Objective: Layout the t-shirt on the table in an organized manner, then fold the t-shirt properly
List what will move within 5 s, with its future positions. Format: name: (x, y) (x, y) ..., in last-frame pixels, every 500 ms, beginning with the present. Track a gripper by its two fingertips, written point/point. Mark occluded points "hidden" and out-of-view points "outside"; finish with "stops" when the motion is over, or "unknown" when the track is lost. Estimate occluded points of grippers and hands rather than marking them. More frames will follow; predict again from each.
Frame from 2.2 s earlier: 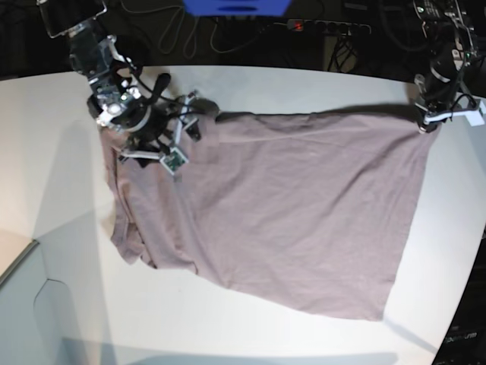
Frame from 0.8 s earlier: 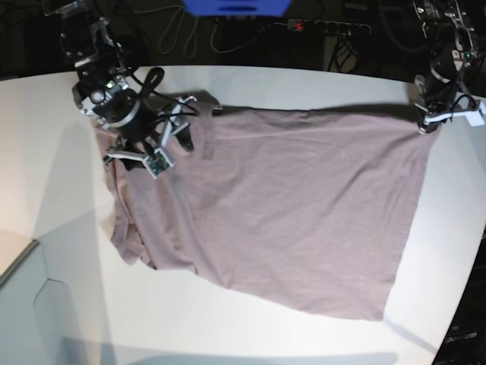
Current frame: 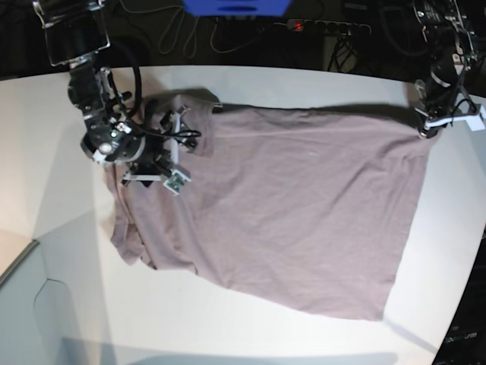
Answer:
mauve t-shirt: (272, 202) (272, 202) (272, 202) (266, 201) (256, 200) (249, 237) (220, 290) (211, 319) (234, 273) (251, 211) (252, 197)
robot's left gripper: (428, 133)/(428, 134) (428, 137)/(428, 138) (428, 137)/(428, 138) (434, 145)/(434, 146) (439, 163)/(439, 163) (427, 287)/(427, 287) outside outside (408, 253)/(407, 254) (413, 154)/(413, 154) (412, 125)/(411, 125)
robot's right gripper: (193, 145)/(175, 165) (191, 142)/(185, 150) (181, 150)/(180, 151) (112, 116)/(111, 117) (122, 106)/(121, 106) (89, 269)/(88, 269) outside outside (85, 252)/(84, 252) (119, 125)/(118, 125) (100, 104)/(99, 104)

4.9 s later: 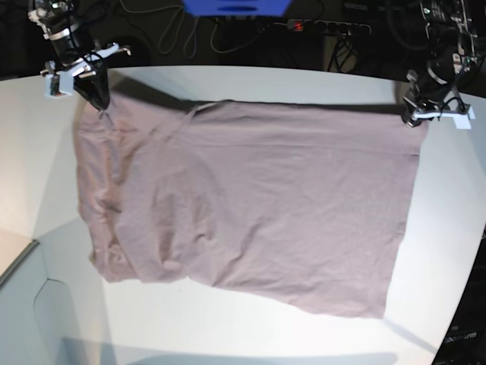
mauve t-shirt: (252, 200) (254, 184) (257, 177) (257, 177) (257, 177) (257, 177) (257, 177) (260, 179) (276, 178) (290, 173) (290, 173)
robot's left gripper: (411, 124)/(410, 125) (432, 127)/(431, 127) (430, 110)/(430, 111) (440, 105)/(431, 127) (451, 132)/(441, 154) (451, 138)/(441, 160) (450, 139)/(441, 161) (445, 136)/(436, 159) (446, 145)/(437, 167) (448, 153)/(439, 176) (449, 153)/(440, 176)
robot's right gripper: (105, 106)/(104, 107) (107, 93)/(106, 93) (109, 96)/(87, 100) (70, 199)/(49, 203) (108, 256)/(88, 259) (110, 230)/(88, 231) (116, 225)/(101, 226) (99, 262)/(97, 262) (151, 155)/(149, 156) (195, 80)/(182, 93) (173, 141)/(147, 162)

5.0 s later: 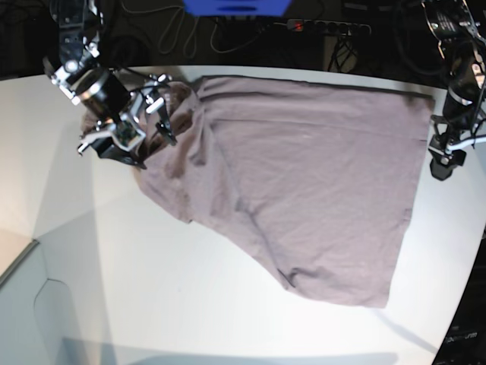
mauve t-shirt: (290, 173) (290, 173) (290, 173) (290, 174) (277, 181) (261, 190) (257, 194) stops
robot's left gripper: (449, 153)/(440, 176) (448, 153)/(439, 176) (448, 154)/(439, 176) (448, 153)/(439, 176) (431, 124)/(425, 148) (426, 126)/(418, 150) (424, 127)/(415, 150) (436, 141)/(425, 163) (425, 123)/(416, 146) (425, 122)/(416, 145) (434, 117)/(424, 139)
robot's right gripper: (173, 141)/(147, 162) (171, 154)/(149, 171) (163, 173)/(141, 187) (153, 190)/(149, 193) (149, 231)/(148, 232) (124, 318)/(122, 318) (125, 273)/(98, 282) (145, 193)/(116, 208) (160, 252)/(138, 259) (158, 267)/(156, 267) (81, 265)/(67, 263)

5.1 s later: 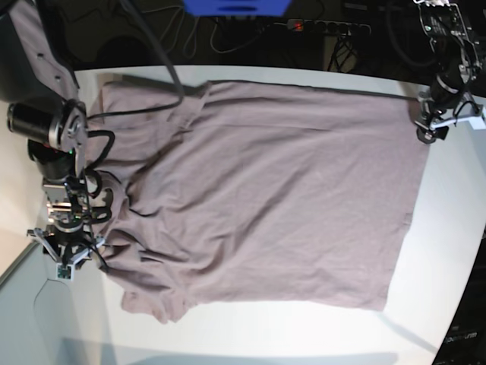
mauve t-shirt: (257, 194) (257, 194) (257, 194) (257, 194) (257, 194) (257, 194) (257, 194) (257, 194) (255, 195) (245, 187) (239, 185)
robot's left gripper: (436, 117)/(426, 139) (465, 152)/(453, 174) (446, 105)/(435, 127) (442, 116)/(426, 135) (440, 107)/(424, 125) (431, 113)/(430, 113) (430, 113)/(430, 113) (430, 112)/(430, 113) (431, 112)/(431, 113) (442, 120)/(441, 120) (447, 121)/(446, 121)
robot's right gripper: (78, 267)/(63, 265) (81, 273)/(66, 270) (109, 220)/(93, 221) (122, 159)/(105, 163) (124, 140)/(106, 144) (132, 128)/(101, 137) (127, 111)/(97, 116) (119, 111)/(108, 112) (92, 114)/(91, 114) (56, 80)/(54, 80) (59, 76)/(57, 76)

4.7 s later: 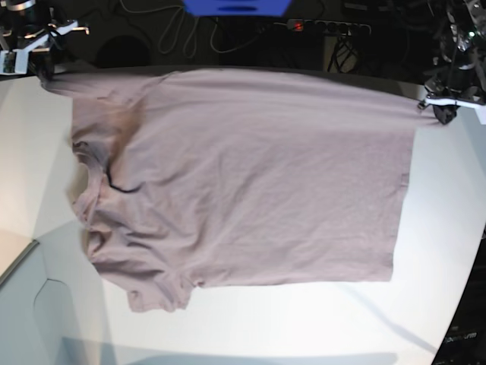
mauve t-shirt: (240, 180) (238, 189) (238, 203) (241, 203) (240, 204) (240, 204) (240, 204) (240, 204) (241, 203) (241, 204) (236, 206)
robot's left gripper: (445, 119)/(444, 120) (448, 123)/(448, 123) (442, 164)/(441, 164) (433, 198)/(432, 198) (426, 193)/(423, 195) (438, 166)/(409, 190) (426, 137)/(398, 161) (412, 152)/(403, 161) (410, 152)/(409, 153) (419, 167)/(418, 167) (432, 160)/(432, 161)
robot's right gripper: (48, 76)/(47, 76) (50, 110)/(49, 110) (76, 180)/(74, 180) (94, 230)/(93, 230) (133, 234)/(132, 234) (137, 215)/(121, 220) (98, 193)/(77, 198) (90, 144)/(70, 148) (97, 122)/(78, 123) (72, 137)/(70, 137) (60, 148)/(58, 149)

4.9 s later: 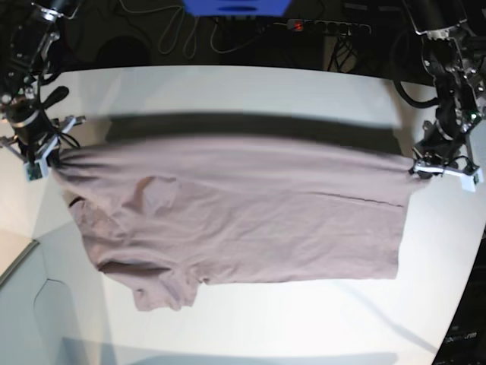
mauve t-shirt: (234, 214) (244, 174) (243, 169) (243, 169) (243, 169) (243, 169) (243, 169) (243, 169) (243, 169) (239, 167) (241, 142)
robot's left gripper: (425, 171)/(425, 172) (436, 131)/(435, 132) (436, 128)/(435, 128) (446, 118)/(430, 135) (463, 184)/(446, 208) (451, 215)/(433, 237) (440, 194)/(420, 212) (427, 201)/(404, 215) (412, 207)/(411, 208) (406, 217)/(405, 217) (419, 188)/(418, 188)
robot's right gripper: (56, 163)/(54, 163) (78, 99)/(76, 100) (85, 85)/(80, 86) (61, 108)/(42, 111) (95, 217)/(76, 220) (115, 240)/(96, 239) (117, 232)/(97, 229) (114, 227)/(109, 227) (115, 225)/(114, 225) (95, 226)/(93, 226) (89, 170)/(87, 170)

